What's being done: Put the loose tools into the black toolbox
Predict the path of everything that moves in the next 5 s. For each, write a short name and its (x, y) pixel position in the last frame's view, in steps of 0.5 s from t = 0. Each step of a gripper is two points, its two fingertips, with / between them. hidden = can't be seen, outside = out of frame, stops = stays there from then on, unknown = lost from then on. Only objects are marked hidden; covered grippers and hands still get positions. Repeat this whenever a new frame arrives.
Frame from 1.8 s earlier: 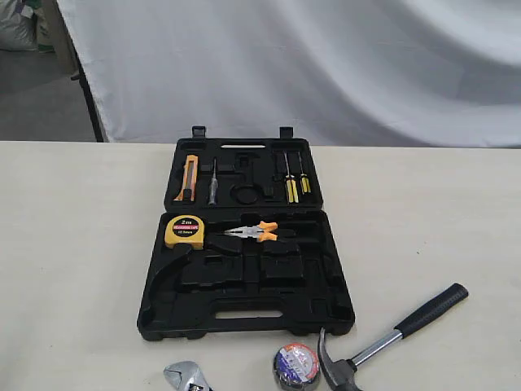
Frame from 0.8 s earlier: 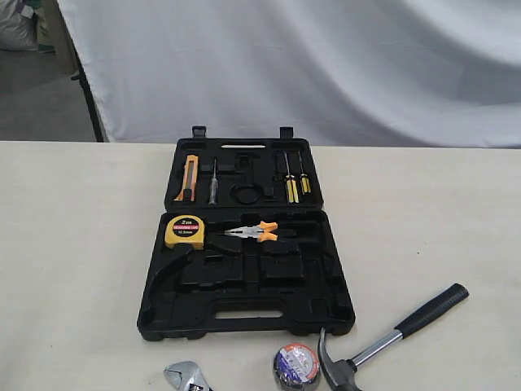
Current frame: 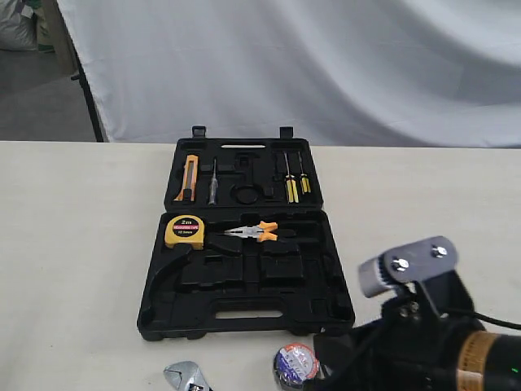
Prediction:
robot's right gripper: (324, 340)/(324, 340) (295, 346)/(318, 338) (268, 371)/(316, 343) (267, 359)/(309, 339) (202, 283)/(244, 263) (215, 179)/(248, 174) (218, 188)/(248, 185) (228, 188)/(258, 185) (226, 192)/(261, 188) (225, 156)/(265, 154) (248, 188)/(248, 188)

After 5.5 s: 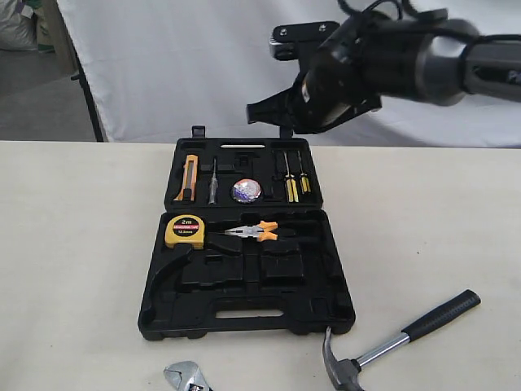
robot's right gripper: (301, 124)/(301, 124) (305, 183)/(305, 183) (221, 290)/(221, 290) (215, 326)/(215, 326) (188, 349)/(222, 323) (176, 354)/(210, 325) (196, 379)/(229, 350) (163, 378)/(202, 344) outside/(217, 358) outside/(196, 376) outside/(191, 381)

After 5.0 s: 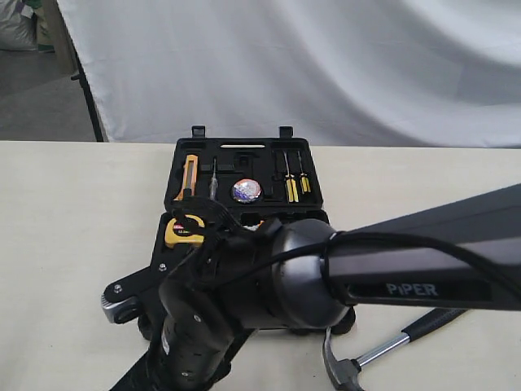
black toolbox: (246, 240) (246, 240) (246, 240) (246, 240) (248, 234) (254, 222) stops
adjustable wrench with black handle: hidden (234, 348) (241, 340) (237, 317) (249, 276) (258, 249) (256, 244) stops
robot's right gripper: outside/(191, 381) (177, 313)/(208, 292) (186, 298)/(214, 280) (179, 283)/(204, 261) (194, 268)/(210, 243) (206, 246)/(216, 220) (225, 210)/(225, 210) (245, 207)/(245, 207) (249, 221)/(249, 221) (255, 231)/(255, 231) (248, 227)/(249, 226)

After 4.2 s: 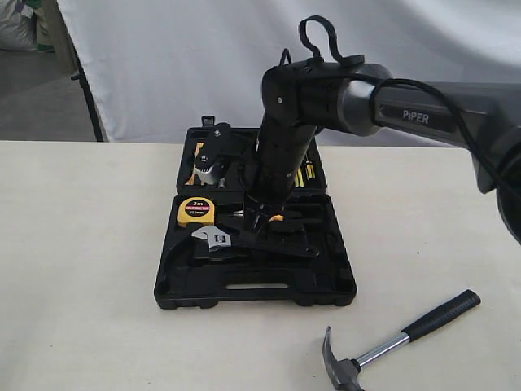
adjustable wrench with black handle: (254, 244) (254, 244) (254, 244) (254, 244) (255, 243) (260, 237) (263, 235) (265, 234) (265, 234) (266, 231) (267, 229)
robot's right gripper: (257, 219)/(257, 219) (250, 226)/(250, 226) (241, 239)/(256, 215) (248, 236)/(266, 207) (252, 246)/(270, 219) (262, 233)/(262, 233) (274, 209)/(274, 209) (280, 219)/(293, 204) (277, 229)/(290, 198) (262, 241)/(274, 214) (273, 237)/(277, 222)

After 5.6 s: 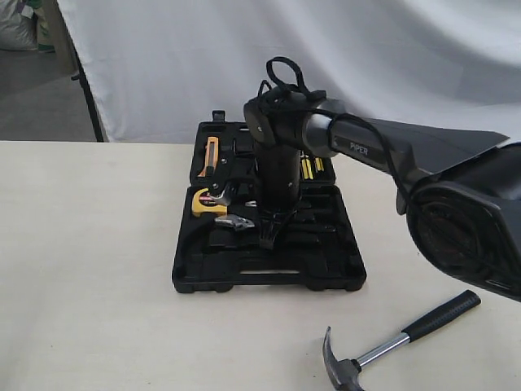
claw hammer with black grip: (399, 342) (399, 342) (399, 342) (399, 342) (399, 342) (399, 342) (401, 343) (399, 347) (392, 353) (324, 266) (283, 241)
robot's right gripper: (281, 232)/(283, 219) (240, 169)/(243, 164) (258, 235)/(258, 235) (268, 100)/(268, 100) (362, 175)/(362, 175) (401, 326)/(401, 320) outside/(378, 340) outside/(357, 358) (344, 358)/(340, 341) (292, 262)/(292, 246) (239, 237)/(240, 224)

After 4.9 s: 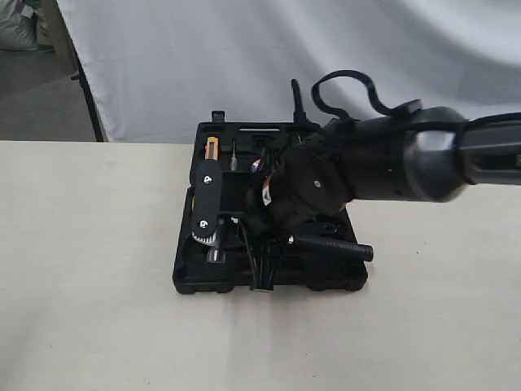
claw hammer with black grip: (287, 240) (264, 244) (256, 248) (261, 246) (262, 244) (262, 244) (262, 244) (262, 246) (261, 252) stops
robot's right gripper: (247, 238)/(248, 225) (217, 247)/(218, 234) (206, 252)/(206, 239) (210, 265)/(214, 227) (200, 207)/(213, 174) (197, 160)/(197, 160) (235, 232)/(235, 232) (230, 189)/(231, 189) (237, 247)/(237, 247) (238, 159)/(238, 159) (267, 85)/(267, 85)

